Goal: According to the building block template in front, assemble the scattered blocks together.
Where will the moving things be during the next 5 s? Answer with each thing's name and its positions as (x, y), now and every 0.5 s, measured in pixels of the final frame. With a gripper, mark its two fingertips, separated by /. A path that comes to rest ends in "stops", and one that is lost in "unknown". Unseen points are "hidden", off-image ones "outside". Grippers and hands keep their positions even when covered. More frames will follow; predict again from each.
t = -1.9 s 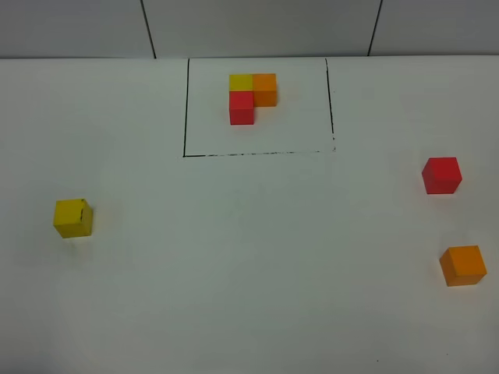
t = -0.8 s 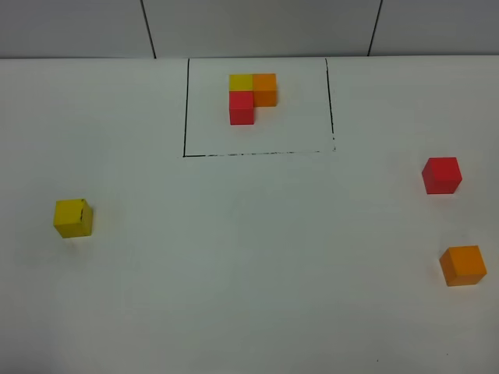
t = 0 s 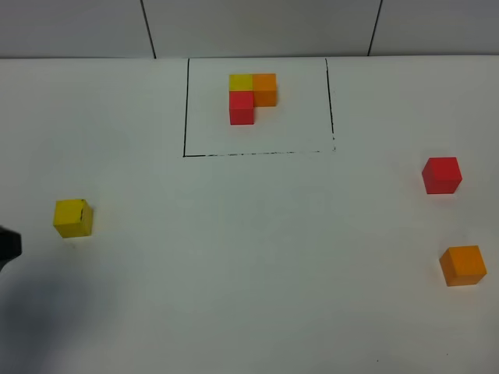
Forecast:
yellow cube: (73, 218) (73, 218) (73, 218) (73, 218) (73, 218) (81, 203) (147, 191) (217, 175) (238, 172) (243, 172) (245, 172)
left gripper: (19, 249)/(0, 261) (76, 208)/(4, 215) (94, 211)/(22, 218) (104, 213)/(34, 220) (103, 228)/(44, 234) (97, 214)/(59, 207) (158, 208)/(138, 187) (217, 197)/(214, 169) (230, 195)/(233, 166) (231, 195)/(237, 166) (232, 198)/(238, 166)

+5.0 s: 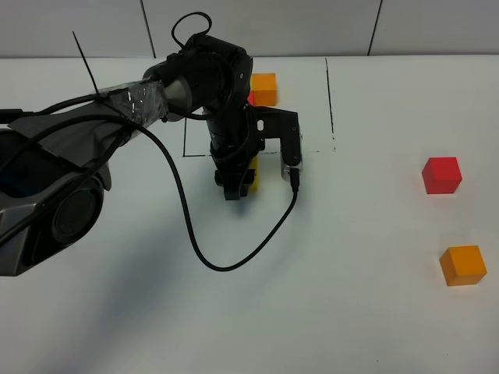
left gripper: (232, 198)/(239, 166) (225, 166)/(216, 146) (186, 124)/(151, 104) (116, 124)/(59, 111) (60, 164)/(7, 159) (12, 253)/(0, 263) outside outside outside outside outside

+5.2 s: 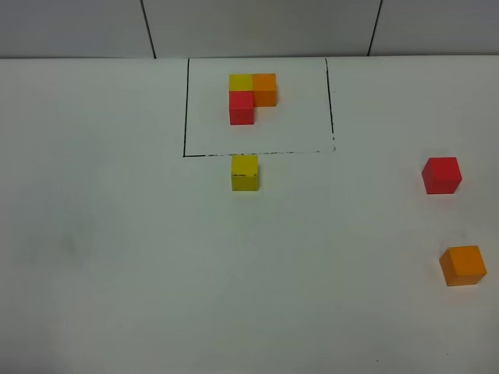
right gripper: outside outside outside outside outside outside outside outside (462, 217)/(497, 216) (443, 186)/(497, 183) (424, 167)/(497, 163)

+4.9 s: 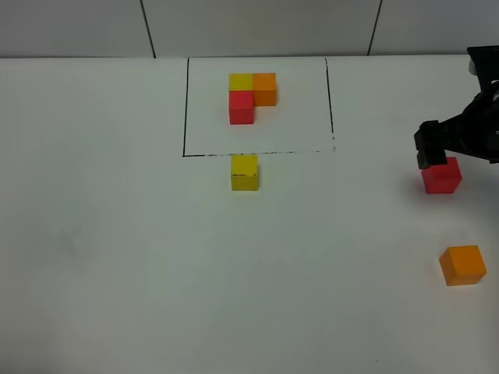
red cube: (442, 175) (442, 175) (442, 175) (442, 175) (443, 176) (445, 179) (390, 187) (322, 197) (253, 207) (240, 209) (244, 206)
right gripper: (425, 166)/(497, 162) (417, 175)/(491, 166) (417, 174)/(489, 167) (416, 176)/(486, 170) (418, 185)/(478, 180) (430, 192)/(468, 188) (377, 201)/(410, 198) (306, 211)/(340, 209) (236, 221)/(271, 219) (224, 223)/(257, 220) (228, 220)/(261, 218)

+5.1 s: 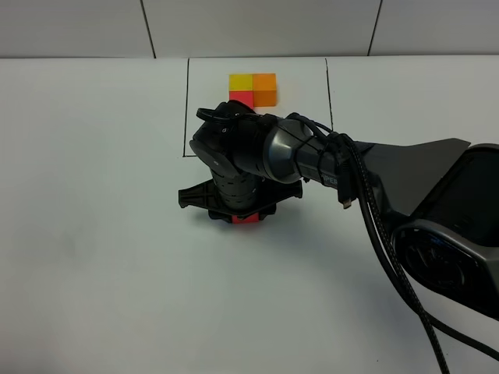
red cube: (245, 205) (245, 203) (245, 199) (245, 195) stops
right gripper: (229, 220)/(262, 217) (230, 218)/(262, 216) (229, 215)/(261, 214) (230, 211)/(261, 210) (230, 211)/(261, 210) (227, 208)/(265, 206) (218, 198)/(277, 194) (210, 189)/(289, 183) (319, 207)/(408, 202) (393, 244)/(481, 240) (416, 261)/(494, 256)

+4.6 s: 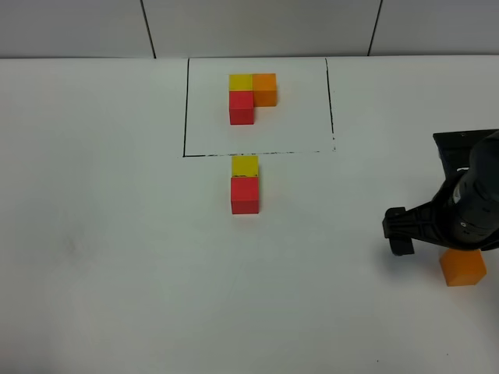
orange cube: (463, 266) (463, 266) (463, 266) (458, 262) (435, 242) (411, 222) (356, 187) (306, 173) (291, 171) (285, 172) (277, 172)
right gripper: (403, 252)/(491, 248) (420, 263)/(495, 258) (437, 274)/(497, 269) (433, 276)/(493, 268) (421, 264)/(460, 244) (410, 253)/(428, 220) (366, 216)/(368, 180) (322, 193)/(318, 164) (307, 192)/(303, 162) (301, 192)/(297, 163) (294, 193)/(290, 163)

